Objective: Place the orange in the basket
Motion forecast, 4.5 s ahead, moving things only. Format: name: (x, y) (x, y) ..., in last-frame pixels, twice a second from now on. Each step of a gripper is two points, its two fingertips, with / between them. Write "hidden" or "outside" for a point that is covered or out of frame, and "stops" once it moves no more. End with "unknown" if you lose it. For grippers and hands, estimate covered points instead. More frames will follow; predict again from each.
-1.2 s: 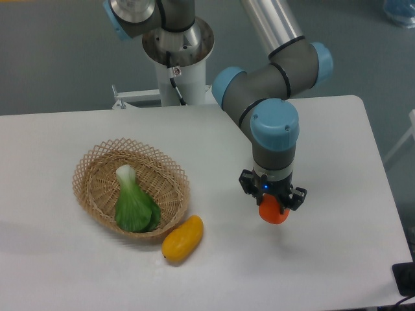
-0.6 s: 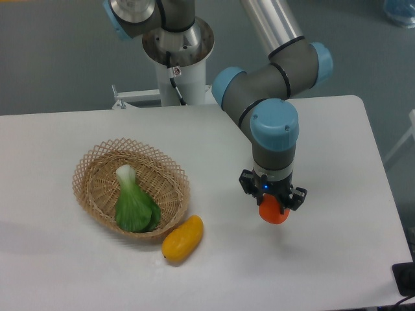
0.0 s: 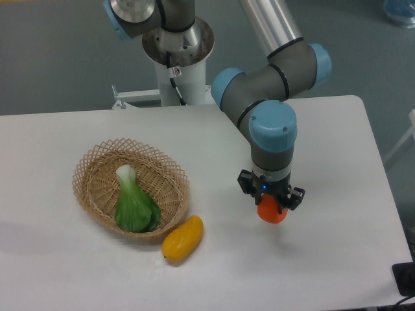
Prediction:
orange: (272, 209) (261, 208) (227, 210) (192, 213) (166, 209) (156, 195) (150, 177) stops
gripper: (281, 209)/(260, 201) (269, 208)/(250, 200) (244, 216)/(224, 207) (199, 213)/(181, 203) (167, 209)/(149, 197) (171, 210)/(144, 191) (183, 211)/(152, 192) (224, 207)/(191, 191) (265, 200)/(230, 185) (287, 197)/(252, 180)

